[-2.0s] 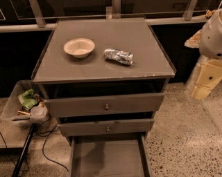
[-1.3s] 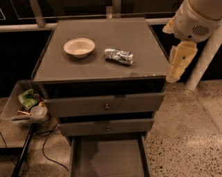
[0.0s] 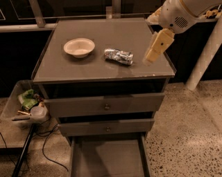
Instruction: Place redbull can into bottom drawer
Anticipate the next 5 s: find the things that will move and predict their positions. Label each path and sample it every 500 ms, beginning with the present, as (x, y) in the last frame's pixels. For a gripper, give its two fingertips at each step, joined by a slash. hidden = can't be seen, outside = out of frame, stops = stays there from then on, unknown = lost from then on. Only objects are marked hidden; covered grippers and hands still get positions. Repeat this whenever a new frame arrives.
robot gripper with yellow fingers: (146, 63)/(146, 22) (137, 64)/(142, 25) (128, 65)/(138, 28) (122, 65)/(130, 31) (119, 66)/(126, 35) (118, 67)/(125, 38) (117, 68)/(124, 41) (117, 68)/(123, 44) (117, 65)/(120, 50) (117, 63)/(120, 51) (117, 63)/(120, 51)

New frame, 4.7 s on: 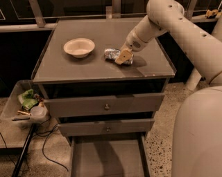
silver redbull can: (119, 56) (120, 57) (122, 60) (130, 70) (138, 81) (141, 94) (139, 103) (130, 112) (123, 125) (121, 132) (121, 136)
robot gripper with yellow fingers: (117, 63)/(120, 51) (118, 63)/(121, 52) (121, 66)/(124, 54) (129, 77)/(132, 63) (137, 90)/(140, 74) (140, 103)/(143, 86) (138, 112)/(140, 96) (130, 120)/(132, 105) (122, 132)/(125, 118) (121, 139)/(123, 125) (121, 143)/(123, 129)

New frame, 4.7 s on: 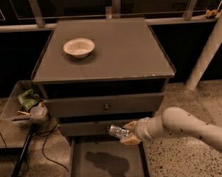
silver redbull can: (122, 134) (121, 136) (118, 141) (116, 146) (117, 148) (119, 149) (120, 149) (120, 151) (117, 154) (115, 156) (113, 159)
robot gripper with yellow fingers: (122, 141)/(124, 127) (121, 144)/(123, 130) (118, 148)/(120, 135) (115, 153)/(118, 140) (116, 154)/(119, 142) (118, 155)/(121, 143) (119, 155)/(123, 144) (118, 157)/(122, 146) (116, 160)/(119, 149) (114, 162)/(117, 151) (112, 165)/(116, 153)

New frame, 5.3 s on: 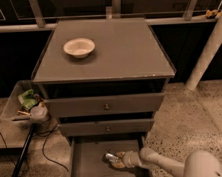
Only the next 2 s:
robot gripper with yellow fingers: (113, 165)/(116, 154) (114, 166)/(117, 155) (114, 166)/(117, 155) (114, 170)/(119, 152) (114, 174)/(122, 148)

